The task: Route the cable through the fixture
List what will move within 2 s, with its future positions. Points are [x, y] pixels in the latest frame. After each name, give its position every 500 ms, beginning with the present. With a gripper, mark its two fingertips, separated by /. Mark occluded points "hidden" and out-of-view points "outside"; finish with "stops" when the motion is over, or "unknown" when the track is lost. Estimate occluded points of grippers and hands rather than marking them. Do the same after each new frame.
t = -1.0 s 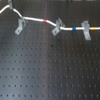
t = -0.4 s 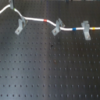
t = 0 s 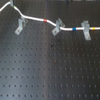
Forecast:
white cable with colored bands: [46, 21] [46, 20] [46, 19] [47, 18] [47, 18]
robot gripper: [12, 6]/[14, 6] [14, 7]/[16, 6] [16, 8]/[18, 7] [17, 11]/[19, 10] [17, 14]/[19, 13]

